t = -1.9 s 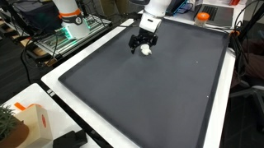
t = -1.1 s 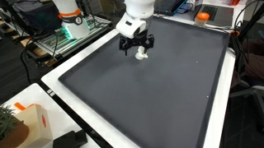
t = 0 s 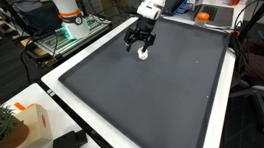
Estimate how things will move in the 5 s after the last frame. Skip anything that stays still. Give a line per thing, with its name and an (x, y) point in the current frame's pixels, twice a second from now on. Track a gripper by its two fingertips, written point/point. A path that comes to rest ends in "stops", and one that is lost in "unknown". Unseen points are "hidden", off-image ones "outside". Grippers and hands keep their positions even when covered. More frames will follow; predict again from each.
white crumpled lump: (143, 53) (144, 54) (146, 54) stops
gripper: (129, 51)/(143, 52) (130, 48)/(142, 50) (133, 45)/(148, 46) (141, 37)/(155, 36) (149, 8)/(158, 8) (151, 3)/(160, 3) outside (150, 7)/(157, 0) (158, 22)/(165, 16) (157, 40)/(164, 36) (158, 48)/(164, 43)

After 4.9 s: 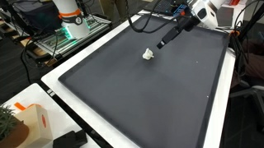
gripper: (159, 48)/(164, 43) (158, 49)/(164, 44) (154, 53)/(162, 47) (153, 56)/(161, 50) (150, 56)/(158, 50) (149, 55)/(157, 49) (153, 53)/(161, 47) (159, 44)/(167, 38) (151, 38)/(160, 34) (150, 40)/(160, 36) (148, 48)/(158, 42)

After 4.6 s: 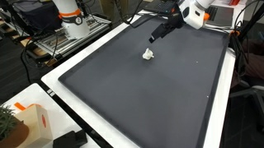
gripper: (150, 42)/(160, 38) (147, 47)/(158, 42) (139, 42)/(151, 38) (140, 48)/(151, 42) (139, 49)/(151, 42) (140, 44)/(152, 36) (141, 44)/(153, 36) (142, 46)/(153, 37) (142, 42)/(152, 33) (145, 41)/(156, 31) (139, 42)/(150, 32)

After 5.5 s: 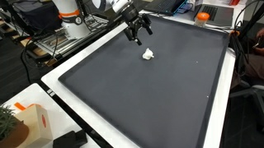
gripper: (142, 44)/(151, 34) (143, 46)/(152, 36) (146, 45)/(155, 35) (147, 49)/(156, 39) (150, 51)/(158, 41) (152, 51)/(160, 40) (153, 50)/(161, 39) (153, 50)/(161, 39) (151, 51)/(158, 41) (147, 49)/(155, 39) (141, 41)/(152, 31)

